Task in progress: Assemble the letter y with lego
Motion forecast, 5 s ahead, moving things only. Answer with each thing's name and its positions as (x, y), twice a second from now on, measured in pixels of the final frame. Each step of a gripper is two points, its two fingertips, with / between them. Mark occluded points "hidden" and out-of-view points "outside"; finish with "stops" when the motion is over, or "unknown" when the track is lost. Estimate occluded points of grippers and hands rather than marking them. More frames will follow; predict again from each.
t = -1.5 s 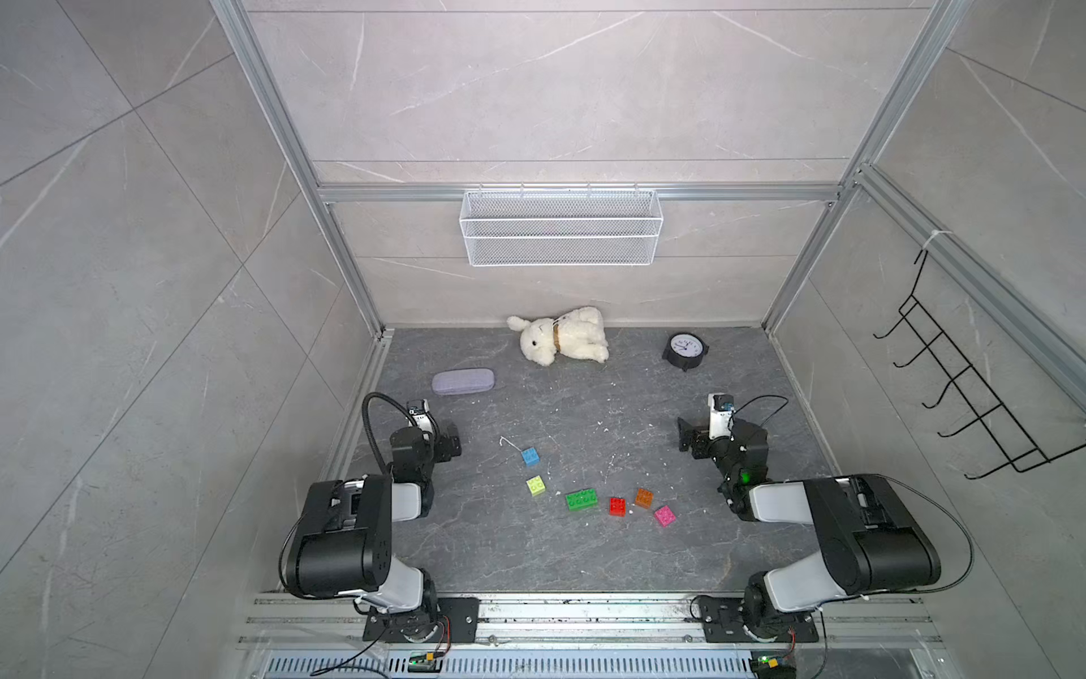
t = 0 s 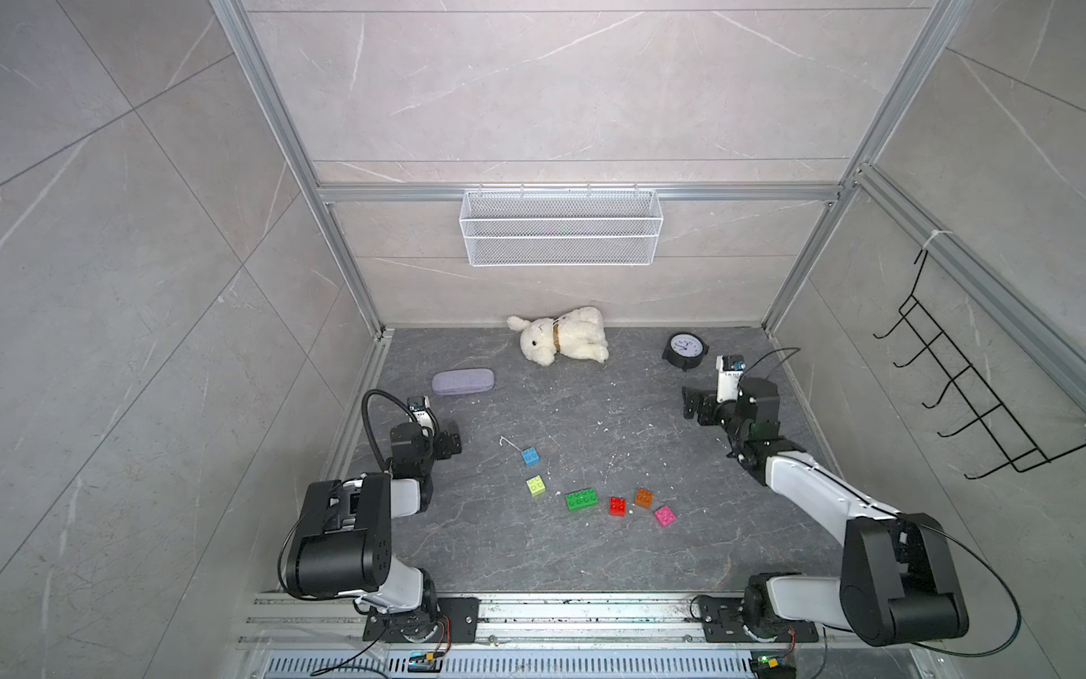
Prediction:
orange lego brick: (643, 497) (643, 497) (643, 497) (643, 497) (642, 494) (637, 476) (613, 458) (607, 458) stops
robot's left gripper: (415, 427)/(454, 422) (416, 379)/(453, 376) (459, 427)/(494, 427) (453, 426)/(488, 425) (450, 428)/(485, 426) (439, 433)/(474, 428) (435, 431)/(470, 425) (435, 431)/(470, 425) (437, 433)/(471, 426) (453, 435)/(482, 429) (457, 435)/(486, 429)
robot's right gripper: (683, 389)/(723, 388) (659, 416)/(697, 422) (641, 486)/(668, 493) (634, 493)/(656, 502) (633, 494)/(651, 500) (634, 483)/(648, 486) (603, 453)/(617, 454) (599, 456)/(614, 458) (597, 457)/(614, 458) (609, 459)/(626, 451) (620, 505)/(621, 485)

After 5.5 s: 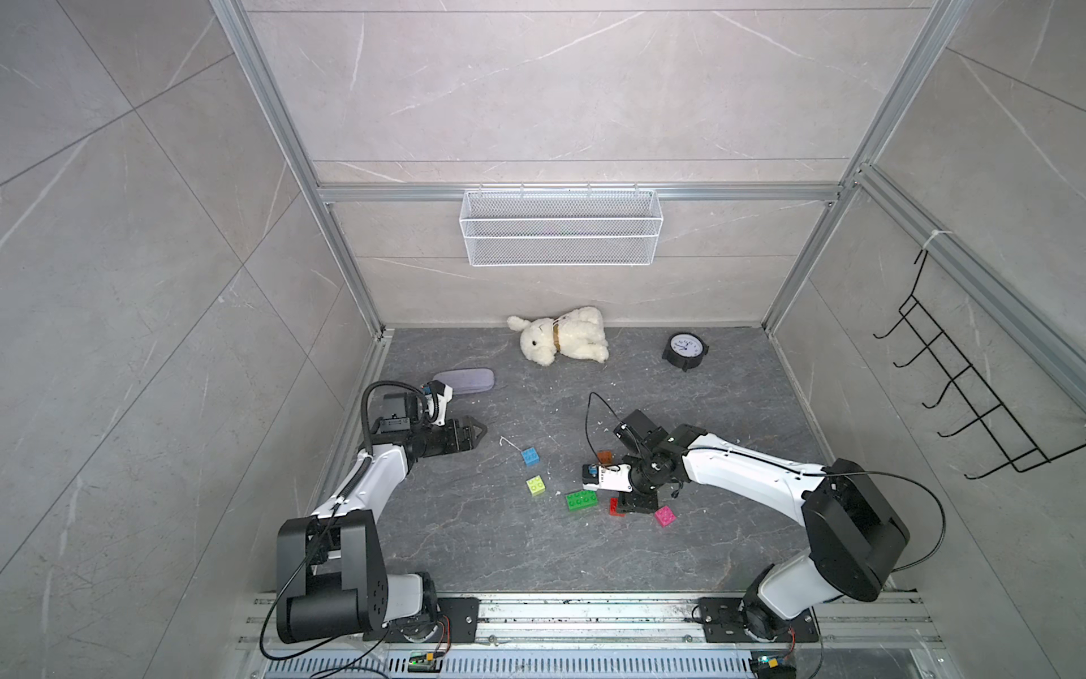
red lego brick: (618, 506) (618, 506) (616, 504) (614, 480) (609, 460) (606, 453) (606, 453) (606, 453) (606, 453) (606, 455) (632, 454)
robot's right gripper: (618, 512)/(618, 491) (618, 515)/(617, 494) (617, 513)/(616, 496) (617, 502)/(615, 488) (613, 459)/(610, 446) (615, 458)/(613, 445) (617, 459)/(614, 447) (616, 459)/(613, 447) (617, 459)/(614, 447) (617, 460)/(614, 447) (633, 459)/(631, 447)

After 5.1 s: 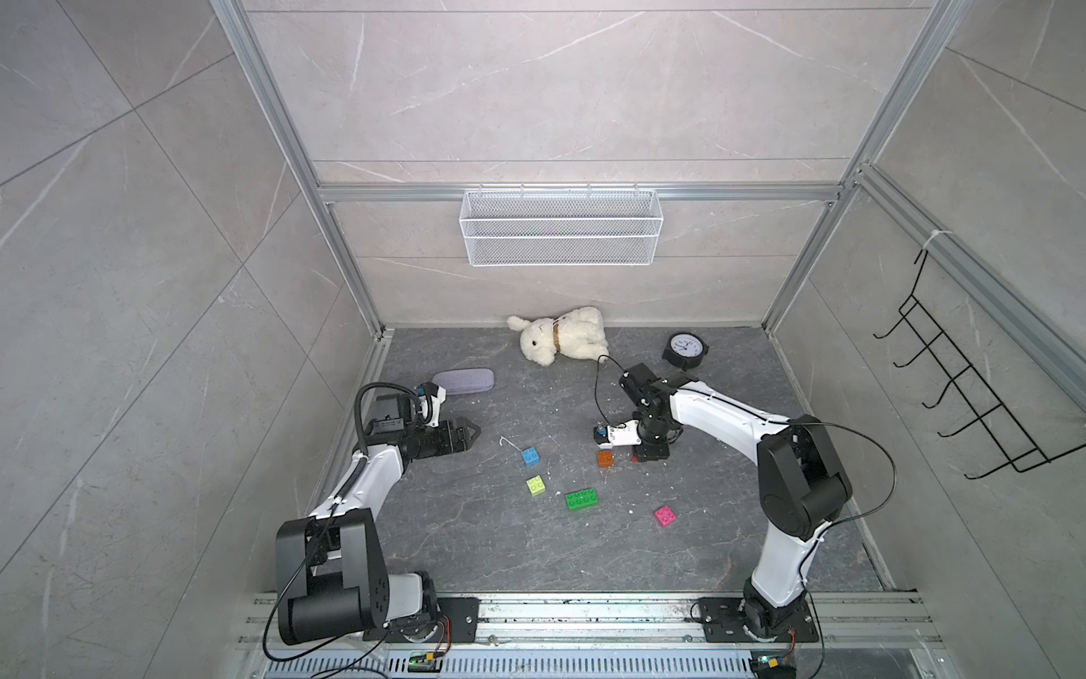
red lego brick: (638, 453) (648, 466) (648, 472) (646, 470) (646, 470) (646, 470) (646, 470) (646, 470) (642, 464) (620, 448) (608, 453)
robot's right gripper: (642, 460)/(640, 448) (651, 472)/(650, 460) (650, 481)/(649, 463) (649, 478)/(649, 457) (645, 478)/(643, 459) (645, 479)/(644, 461) (645, 478)/(643, 462) (645, 478)/(644, 462) (644, 470)/(643, 458) (619, 454)/(616, 441) (613, 461)/(610, 449)

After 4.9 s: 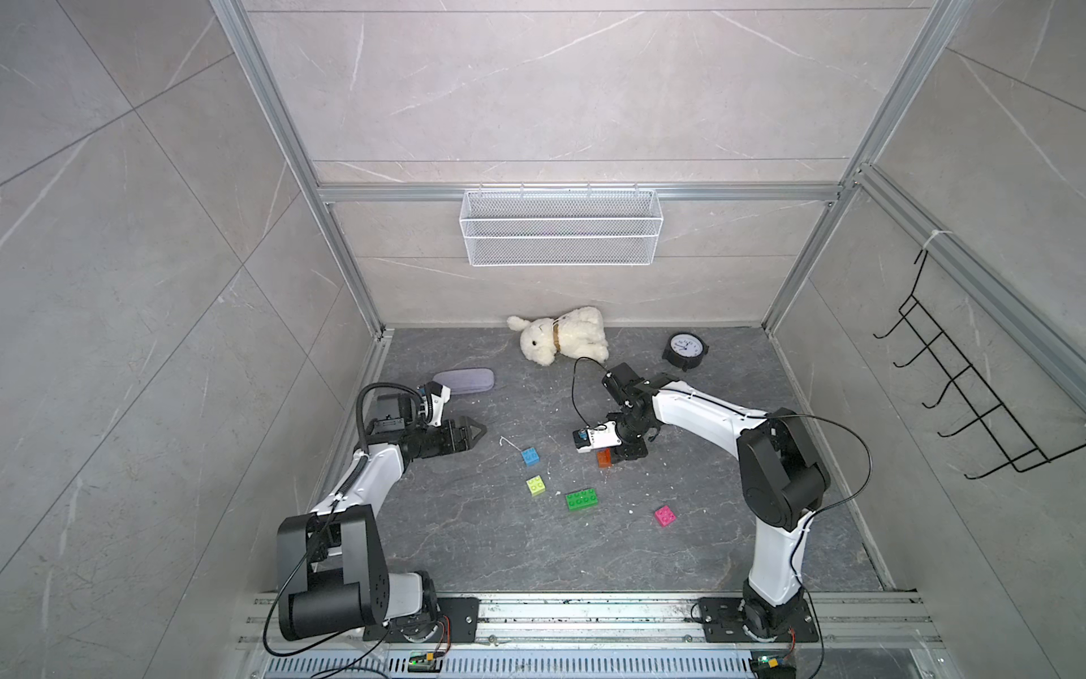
robot's left gripper: (459, 436)/(485, 430) (462, 434)/(487, 428) (462, 434)/(487, 428) (462, 434)/(487, 428) (462, 434)/(487, 428) (462, 434)/(487, 428) (462, 434)/(487, 428) (462, 434)/(487, 428) (464, 434)/(489, 429) (481, 439)/(506, 436) (481, 439)/(506, 436)
robot's right gripper: (613, 461)/(610, 449) (613, 461)/(610, 449) (614, 461)/(611, 449) (615, 461)/(611, 449) (615, 461)/(611, 449) (619, 462)/(614, 450) (619, 462)/(616, 450) (624, 461)/(622, 449) (624, 452)/(625, 429) (635, 455)/(661, 451) (660, 515)/(690, 531)

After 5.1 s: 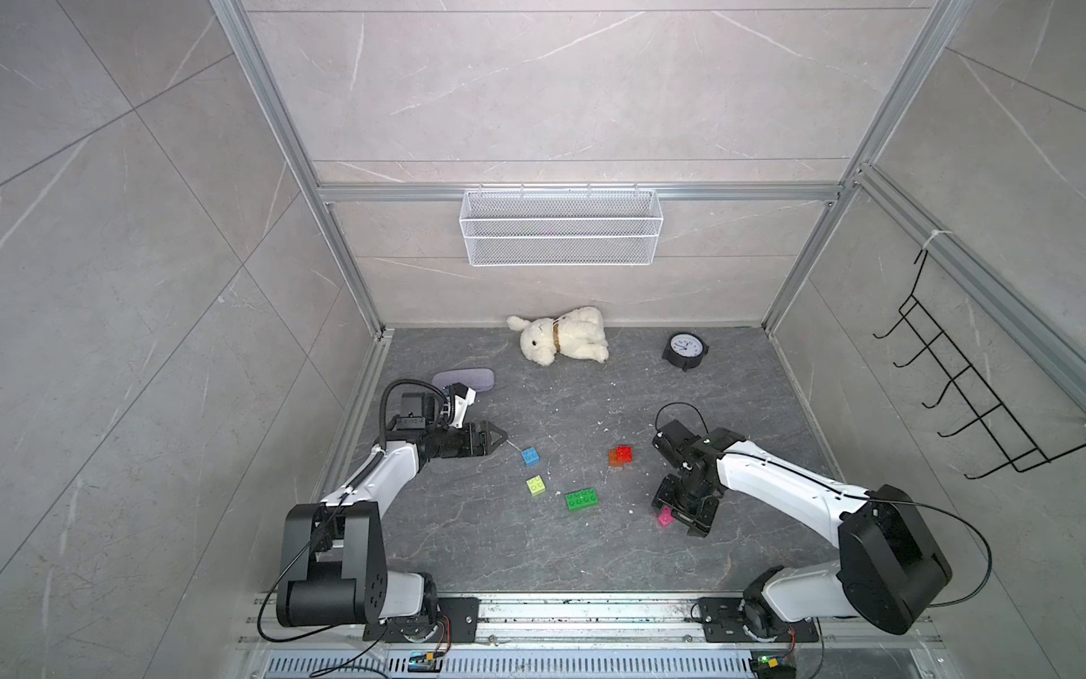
pink lego brick: (665, 514) (664, 513) (660, 508) (660, 508) (651, 494) (638, 474) (590, 456) (585, 464) stops
robot's right gripper: (659, 516)/(688, 533) (646, 503)/(672, 520) (647, 501)/(671, 515) (650, 503)/(670, 515) (653, 505)/(671, 516) (629, 471)/(644, 475) (582, 456)/(597, 456) (579, 465)/(594, 464) (578, 469)/(596, 468) (595, 438)/(611, 423) (612, 454)/(612, 432)

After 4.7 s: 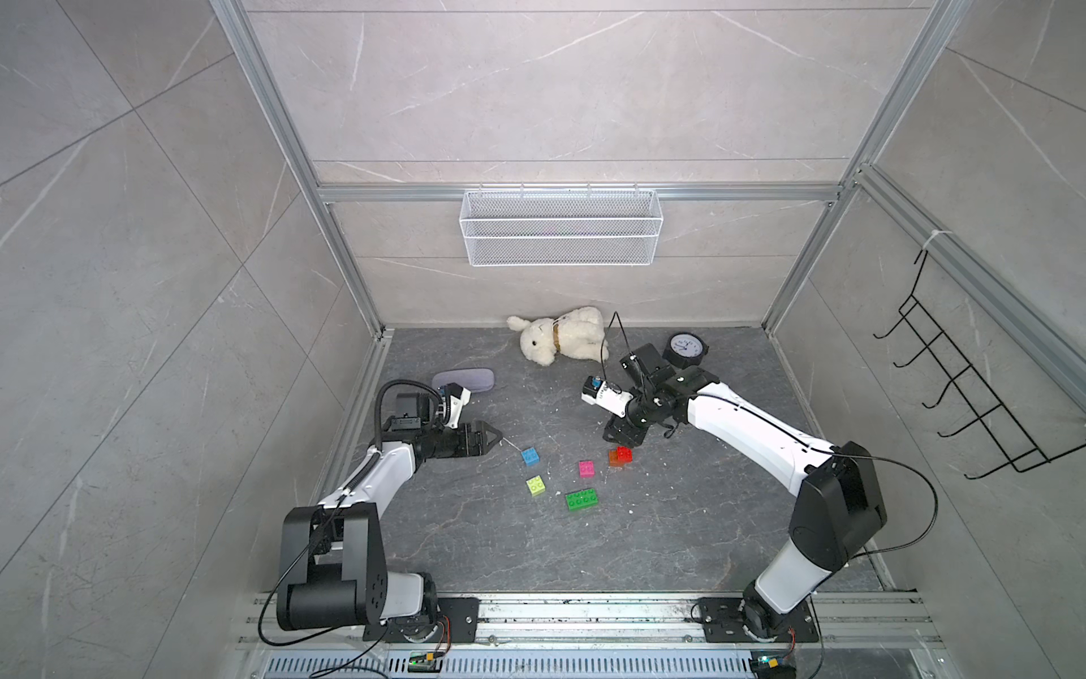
robot's right gripper: (605, 439)/(614, 419) (614, 461)/(613, 440) (616, 463)/(613, 442) (615, 468)/(612, 449) (615, 465)/(613, 453) (607, 468)/(604, 456) (596, 469)/(593, 456) stops

